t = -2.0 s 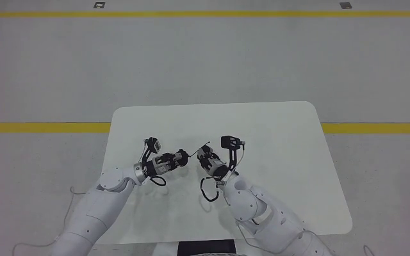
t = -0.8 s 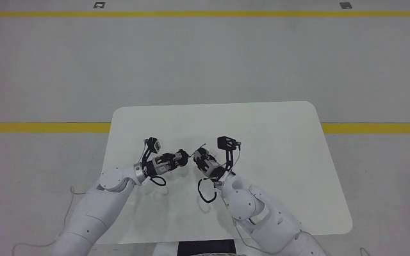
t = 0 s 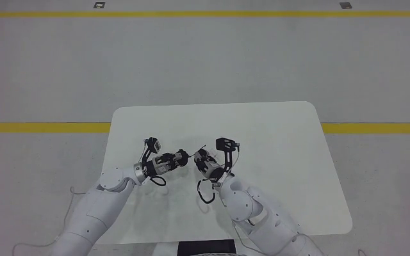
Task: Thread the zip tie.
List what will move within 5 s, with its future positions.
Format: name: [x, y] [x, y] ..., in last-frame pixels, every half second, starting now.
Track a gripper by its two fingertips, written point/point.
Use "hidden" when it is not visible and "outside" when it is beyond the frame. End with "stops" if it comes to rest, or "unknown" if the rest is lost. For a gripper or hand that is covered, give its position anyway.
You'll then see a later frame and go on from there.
black zip tie: [196, 152] [195, 154] [195, 154] [195, 154] [195, 154] [195, 154] [193, 152] [184, 149] [183, 143] [184, 141] [188, 142]
black zip tie: [179, 157] [179, 157] [179, 157] [179, 157] [179, 157] [179, 157] [177, 155] [170, 153] [168, 149] [171, 148] [174, 148]
robot's left gripper: [194, 155]/[194, 155] [194, 155]/[194, 155] [194, 155]/[194, 155] [194, 155]/[194, 155] [194, 155]/[194, 155] [194, 155]/[194, 155] [192, 153]/[192, 153] [185, 152]/[185, 152] [183, 147]/[183, 147] [186, 147]/[186, 147] [189, 147]/[188, 147]
robot's right gripper: [202, 153]/[202, 153] [200, 155]/[201, 155] [200, 155]/[200, 155] [201, 154]/[201, 154] [199, 155]/[200, 155] [196, 153]/[218, 155] [199, 154]/[225, 154] [201, 154]/[228, 147] [200, 155]/[228, 145] [192, 165]/[225, 141] [191, 167]/[223, 141]

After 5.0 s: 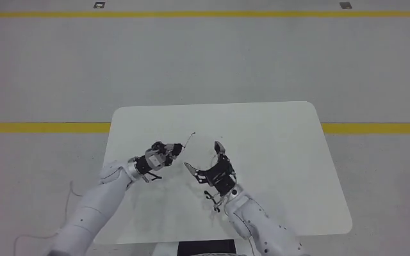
black zip tie: [188, 142] [188, 132] [191, 136] [193, 138] [193, 138] [193, 138] [193, 138] [193, 138] [193, 138] [193, 140] [192, 143]
robot's right gripper: [191, 167]/[223, 141] [192, 169]/[225, 143] [191, 169]/[224, 143] [188, 167]/[220, 142] [193, 158]/[208, 146] [193, 155]/[204, 146] [194, 152]/[202, 146] [195, 151]/[202, 146] [194, 150]/[202, 145] [198, 148]/[199, 147] [201, 148]/[202, 147]

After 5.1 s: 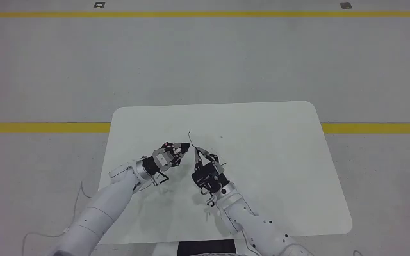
black zip tie: [192, 143] [193, 145] [195, 145] [198, 145] [201, 145] [203, 145] [204, 145] [206, 145] [207, 145] [204, 148] [198, 153]
robot's right gripper: [202, 147]/[202, 147] [205, 147]/[205, 147] [209, 146]/[209, 146] [213, 145]/[213, 145] [214, 145]/[215, 145] [218, 144]/[218, 144] [220, 144]/[220, 144] [221, 144]/[222, 144] [223, 144]/[223, 144] [225, 144]/[225, 144] [217, 150]/[235, 140]

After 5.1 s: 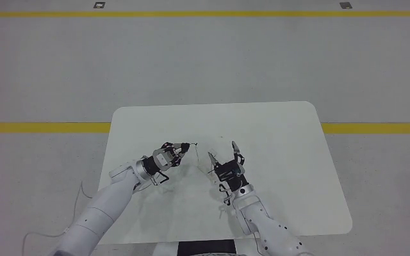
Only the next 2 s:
robot's right gripper: [215, 153]/[240, 140] [222, 153]/[258, 138] [223, 152]/[258, 138] [241, 149]/[267, 138] [241, 149]/[267, 138]

